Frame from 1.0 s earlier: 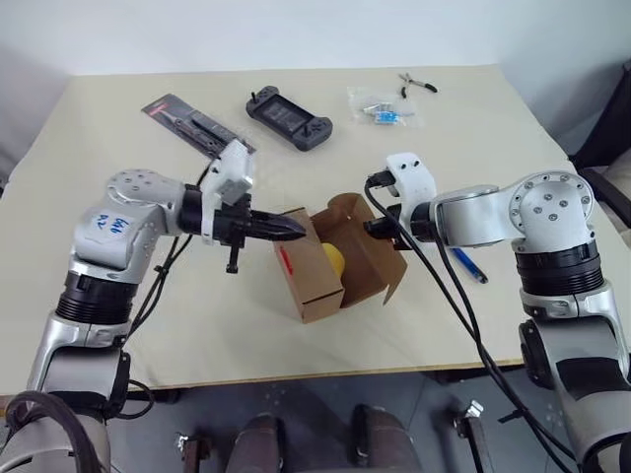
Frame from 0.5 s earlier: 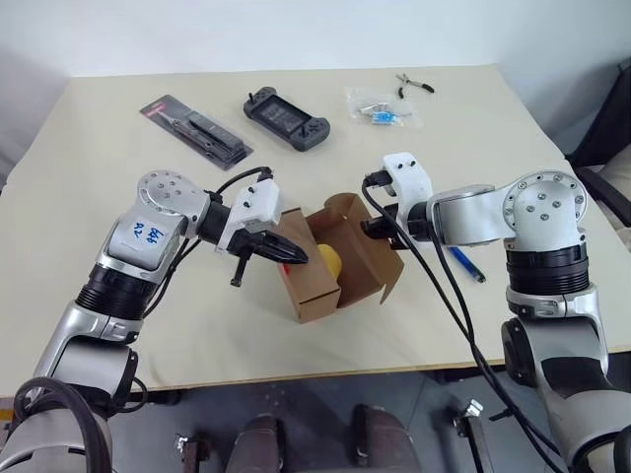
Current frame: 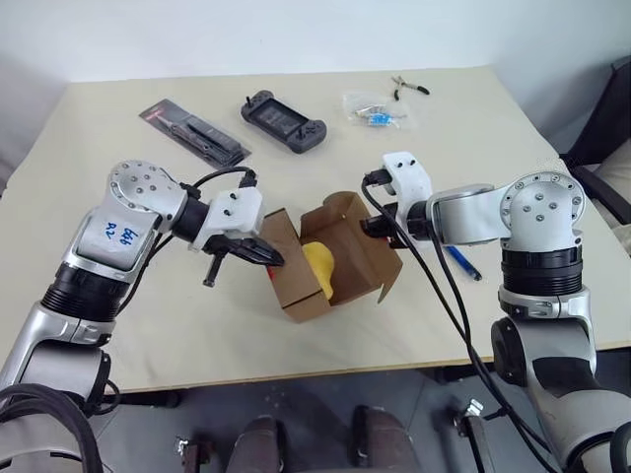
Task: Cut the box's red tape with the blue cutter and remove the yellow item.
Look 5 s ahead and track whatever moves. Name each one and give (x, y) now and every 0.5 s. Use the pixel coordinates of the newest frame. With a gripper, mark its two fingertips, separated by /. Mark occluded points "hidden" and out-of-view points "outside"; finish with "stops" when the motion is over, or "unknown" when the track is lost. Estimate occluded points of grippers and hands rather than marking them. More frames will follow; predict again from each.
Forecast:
brown cardboard box: (331, 256) (326, 259) (324, 263) (322, 267) (327, 270) (330, 268) (339, 267) (345, 268) (349, 268) (348, 273) (347, 277)
yellow toy mango: (314, 267) (297, 271) (295, 271) (298, 269) (303, 270) (305, 269) (319, 273) (324, 273) (328, 273) (331, 277) (334, 282)
left gripper: (284, 263)/(282, 258) (268, 303)/(269, 296) (268, 304)/(270, 297) (271, 296)/(273, 290) (277, 294)/(278, 287) (273, 298)/(277, 270) (235, 286)/(228, 248) (288, 231)/(285, 184) (302, 258)/(306, 214) (307, 260)/(308, 234) (312, 263)/(310, 254)
right gripper: (359, 224)/(363, 227) (361, 221)/(364, 224) (360, 233)/(364, 235) (358, 247)/(362, 249) (365, 254)/(369, 254) (362, 262)/(369, 260) (366, 253)/(374, 250) (368, 265)/(376, 262) (369, 264)/(377, 261) (371, 260)/(378, 259) (373, 256)/(379, 257)

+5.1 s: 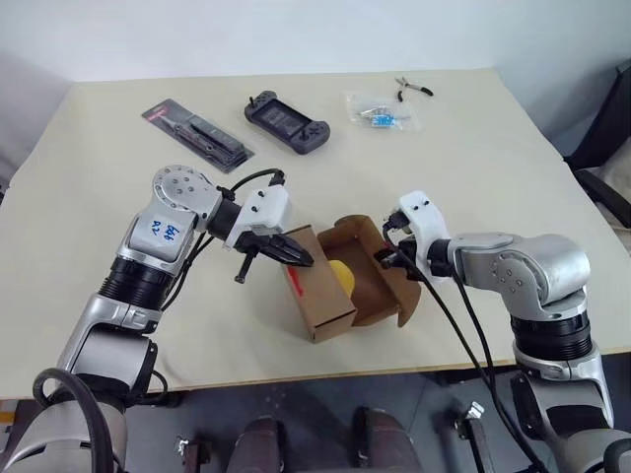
brown cardboard box: (347, 278) (342, 272) (336, 261) (339, 261) (348, 271) (358, 270) (366, 267) (367, 264) (365, 260) stops
yellow toy mango: (334, 283) (325, 284) (299, 274) (293, 263) (303, 263) (311, 256) (316, 251) (316, 252) (316, 252) (294, 207) (233, 163)
left gripper: (314, 263)/(311, 258) (293, 274)/(290, 268) (280, 302)/(279, 295) (284, 309)/(284, 303) (288, 300)/(290, 293) (283, 299)/(285, 273) (277, 269)/(276, 227) (293, 249)/(289, 214) (321, 251)/(316, 229) (304, 202)/(298, 186) (241, 155)/(233, 143)
right gripper: (374, 255)/(380, 256) (371, 242)/(377, 241) (371, 230)/(377, 229) (371, 239)/(376, 238) (372, 260)/(378, 258) (374, 263)/(393, 248) (396, 249)/(427, 223) (416, 251)/(449, 219) (425, 266)/(458, 227) (424, 266)/(450, 220) (417, 260)/(438, 207)

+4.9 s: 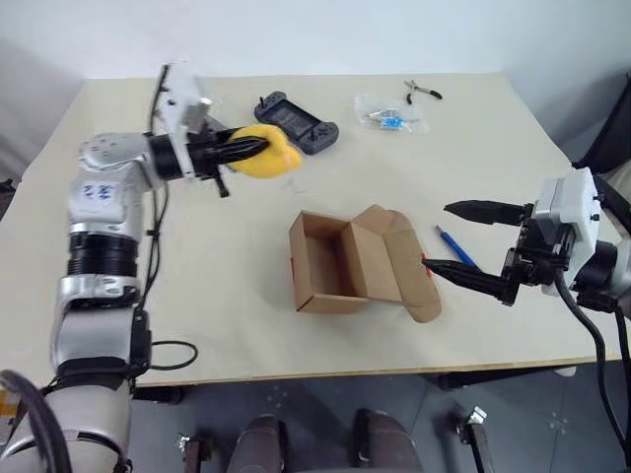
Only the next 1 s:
yellow toy mango: (262, 151) (118, 213) (120, 235)
left gripper: (269, 143)/(262, 130) (128, 203)/(114, 194) (134, 228)/(92, 208)
right gripper: (421, 260)/(444, 207) (403, 258)/(417, 206) (408, 258)/(420, 206)

